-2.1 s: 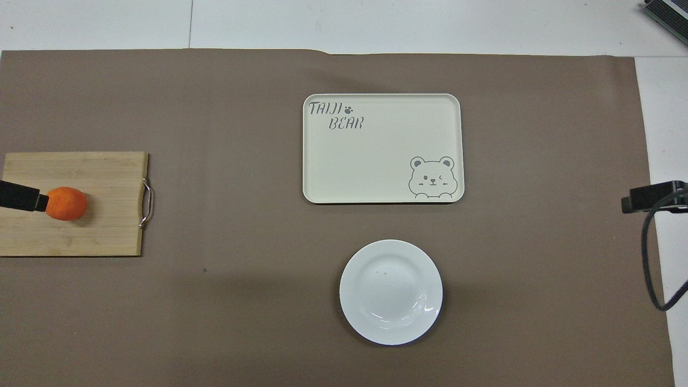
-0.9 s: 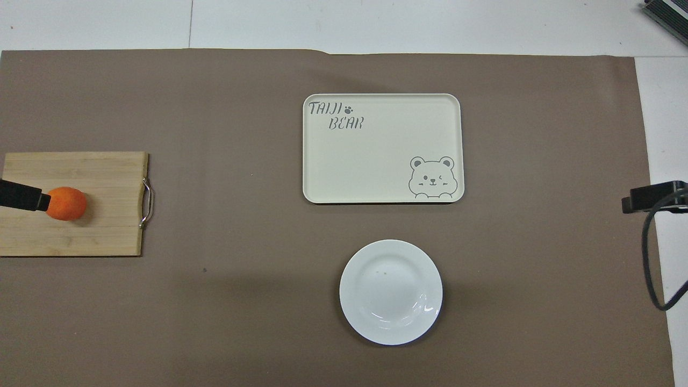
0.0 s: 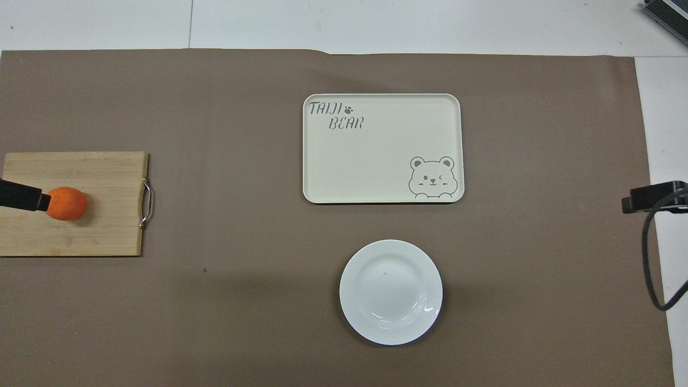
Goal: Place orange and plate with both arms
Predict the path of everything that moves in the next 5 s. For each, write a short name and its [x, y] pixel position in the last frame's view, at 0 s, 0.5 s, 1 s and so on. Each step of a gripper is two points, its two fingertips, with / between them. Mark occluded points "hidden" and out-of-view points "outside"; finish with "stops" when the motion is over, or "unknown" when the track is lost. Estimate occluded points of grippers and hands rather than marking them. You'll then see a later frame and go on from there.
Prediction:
orange: [65, 203] [65, 203] [65, 203] [65, 203] [65, 203] [65, 203] [62, 204] [62, 204] [71, 195] [168, 196] [242, 214]
robot's left gripper: [40, 202]/outside [40, 202]/outside [36, 190]/outside [43, 189]/outside [60, 188]/[15, 180] [73, 191]/[31, 185] [75, 198]/[35, 194] [79, 204]/[47, 200] [87, 195]/[54, 189] [187, 196]/[156, 185] [293, 226]/[260, 219]

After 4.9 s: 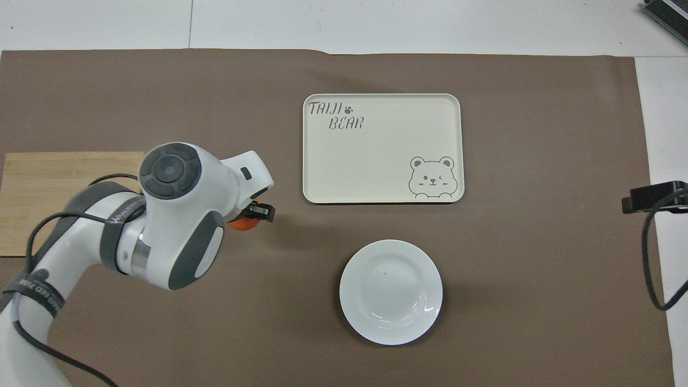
orange: [242, 214] hidden [389, 289] [391, 290] hidden [396, 290] stops
robot's left gripper: [267, 215]/[235, 207] [359, 255]/[326, 249] [406, 289]/[375, 281] [412, 294]/[374, 284] [406, 283]/[364, 275] [336, 238]/[292, 234] [223, 198]/[180, 190] [144, 186]/[96, 176] [78, 179]/[18, 166] [66, 174]/[3, 161] [63, 179]/[1, 167]
robot's right gripper: outside/[629, 206] outside/[629, 206] outside/[629, 206] outside/[628, 206] outside/[628, 206] outside/[628, 206] outside/[628, 207] [603, 209]/[558, 204] [505, 206]/[476, 192] [456, 218]/[431, 207] [445, 245]/[424, 240]

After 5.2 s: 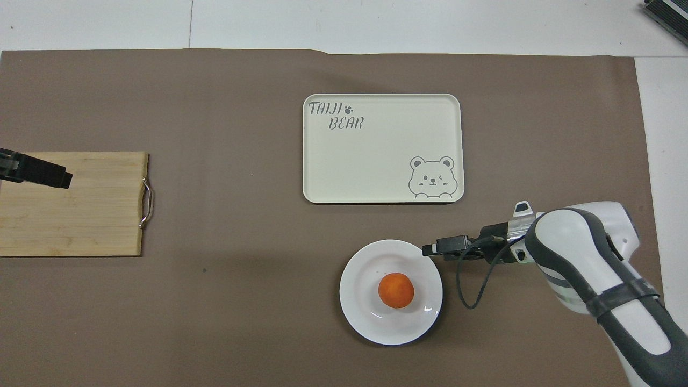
orange: [396, 290] [396, 290] [396, 290] [396, 290] [394, 290] [386, 289] [380, 285] [376, 283] [385, 285] [401, 256] [381, 207]
white round plate: [391, 292] [391, 292] [391, 292] [391, 292] [390, 292] [381, 291] [380, 287] [386, 277] [397, 261] [403, 232] [402, 192]
robot's right gripper: [443, 255]/[424, 251] [446, 276]/[428, 274] [447, 286]/[429, 284] [440, 291]/[422, 289] [435, 294]/[418, 292] [424, 295]/[420, 294] [422, 293]/[421, 293] [429, 280]/[428, 280] [443, 266]/[442, 266] [449, 236]/[449, 236] [448, 199]/[447, 199]

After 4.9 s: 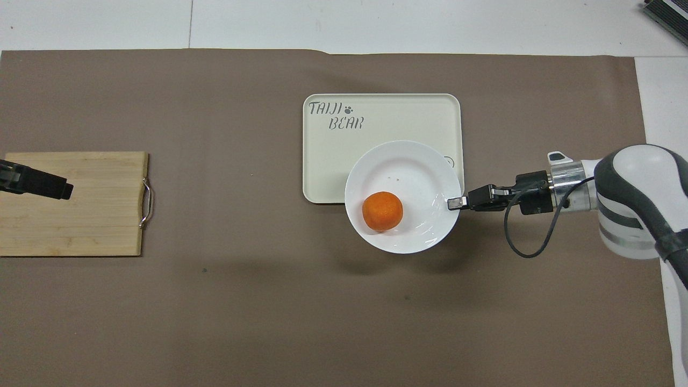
orange: [382, 211] [372, 175] [356, 135] [353, 120] [354, 136] [355, 150] [356, 155] [365, 162] [378, 166] stops
white round plate: [403, 197] [392, 161] [379, 130] [376, 124] [375, 131] [374, 139] [375, 144] stops
robot's right gripper: [449, 204]/[448, 204] [435, 172]/[434, 171] [418, 142]/[418, 141] [416, 137]/[415, 137] [414, 142]/[413, 142] [413, 151]/[413, 150] [415, 156]/[414, 155] [421, 160]/[412, 151] [436, 159]/[421, 147] [464, 152]/[443, 144] [517, 142]/[483, 140]

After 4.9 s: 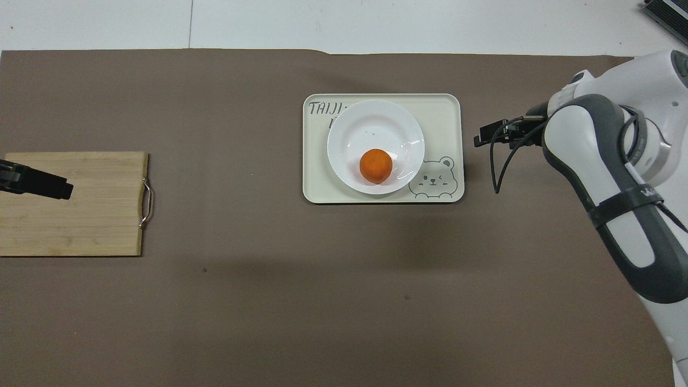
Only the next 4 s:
robot's left gripper: [63, 190]/[2, 179] [63, 190]/[2, 179] [63, 190]/[2, 179] [63, 190]/[2, 179] [63, 190]/[2, 179] [63, 190]/[2, 179] [63, 191]/[2, 180] [62, 199]/[0, 187] [53, 203]/outside
robot's right gripper: [512, 143]/[479, 141] [559, 143]/[519, 143] [628, 152]/[582, 149] [681, 172]/[625, 168] outside/[655, 193] outside/[658, 209] outside/[640, 221] outside/[638, 220] outside/[636, 218]

